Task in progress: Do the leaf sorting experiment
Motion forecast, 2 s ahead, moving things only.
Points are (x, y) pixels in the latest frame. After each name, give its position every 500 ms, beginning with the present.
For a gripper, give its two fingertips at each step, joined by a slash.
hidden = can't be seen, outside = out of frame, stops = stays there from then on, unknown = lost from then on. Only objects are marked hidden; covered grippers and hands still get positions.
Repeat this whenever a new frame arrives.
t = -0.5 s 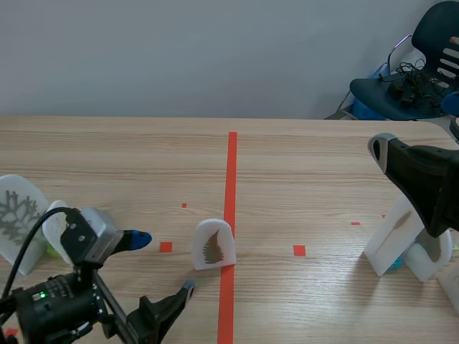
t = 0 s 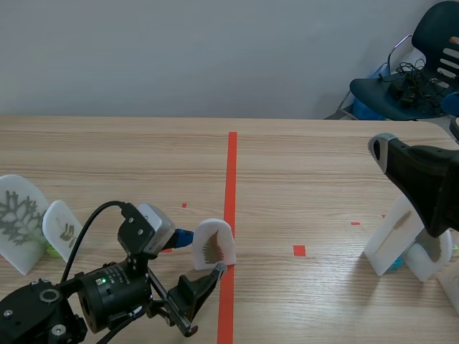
white tile with fern leaf: (214, 245) (217, 249) (132, 227) (85, 225) (74, 232)
large white tile with branching leaf: (19, 221) (19, 221) (19, 221) (15, 220) (8, 220)
white tile with small lobed leaf: (64, 230) (64, 230) (64, 230) (56, 230) (47, 231)
robot's left gripper: (197, 241)/(221, 263) (213, 244)/(213, 244) (122, 205)/(123, 205) (73, 227)/(74, 227) (52, 224)/(71, 224)

